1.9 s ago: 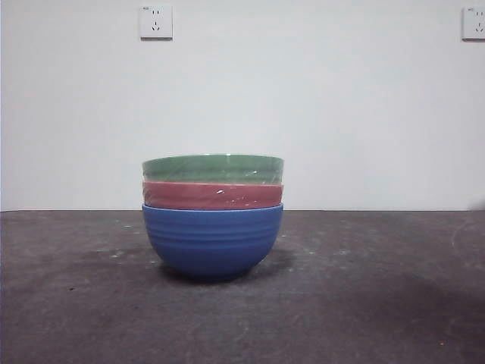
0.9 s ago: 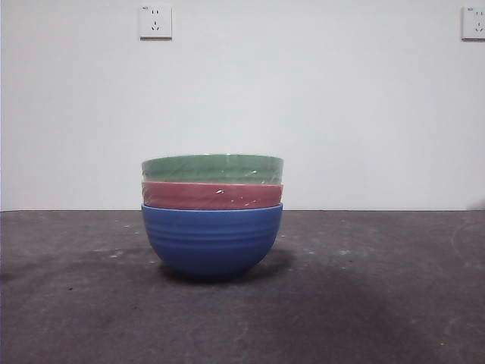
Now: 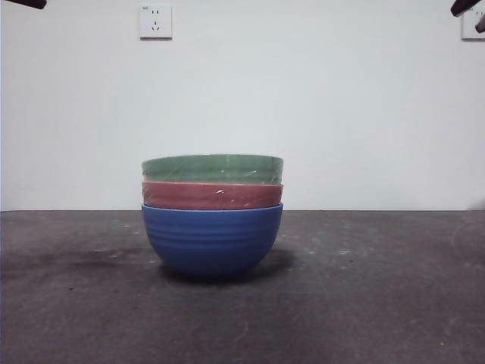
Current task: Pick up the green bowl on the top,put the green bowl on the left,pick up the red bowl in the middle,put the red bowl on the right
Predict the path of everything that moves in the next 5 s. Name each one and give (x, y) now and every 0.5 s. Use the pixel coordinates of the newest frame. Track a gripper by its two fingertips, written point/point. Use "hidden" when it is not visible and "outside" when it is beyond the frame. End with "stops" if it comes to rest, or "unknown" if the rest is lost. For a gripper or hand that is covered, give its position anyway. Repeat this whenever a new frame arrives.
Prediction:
green bowl: (213, 196) (213, 196) (213, 196) (213, 196) (201, 87) (94, 86) (39, 223) (43, 262) stops
left gripper: (43, 6)/(64, 0) (133, 40)/(157, 3) (215, 153)/(240, 143) (214, 170)/(226, 173) (217, 48)/(226, 51) (110, 45)/(119, 47) (64, 194)/(73, 198) (72, 234)/(99, 245) (78, 20)/(114, 0) outside outside
right gripper: (453, 14)/(477, 30) (440, 18)/(473, 42) (445, 25)/(478, 49) (446, 27)/(479, 50) (446, 27)/(479, 51) (446, 27)/(479, 51) (446, 27)/(479, 51) (445, 27)/(477, 50) (381, 11)/(408, 40) (246, 26)/(274, 51) (203, 137)/(222, 144)

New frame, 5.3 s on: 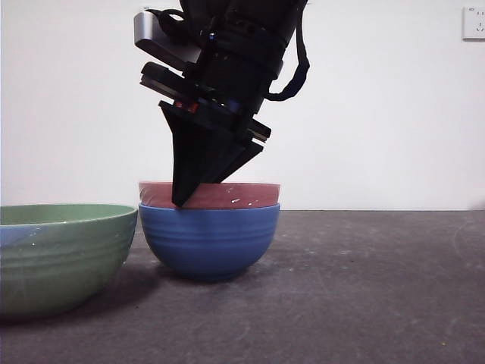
red bowl: (209, 221) (222, 196) (302, 144) (379, 175) (382, 233) (380, 242) stops
right gripper: (177, 205)/(191, 201) (174, 175)/(184, 171) (252, 124)/(261, 120) (323, 157)/(332, 152) (315, 159)/(337, 160) (302, 107)/(339, 113) outside outside (483, 9)/(483, 28) outside outside

